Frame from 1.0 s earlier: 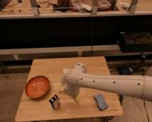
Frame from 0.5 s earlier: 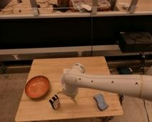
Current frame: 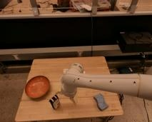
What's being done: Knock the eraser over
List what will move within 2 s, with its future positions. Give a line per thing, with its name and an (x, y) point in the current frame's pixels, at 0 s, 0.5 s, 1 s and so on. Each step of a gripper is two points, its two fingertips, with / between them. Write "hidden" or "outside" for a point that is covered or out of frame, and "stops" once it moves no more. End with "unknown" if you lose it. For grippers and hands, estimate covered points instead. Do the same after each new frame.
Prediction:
robot gripper: (56, 93)/(76, 104) (55, 94)/(75, 105) (54, 94)/(74, 105) (54, 94)/(73, 105) (53, 94)/(72, 106)

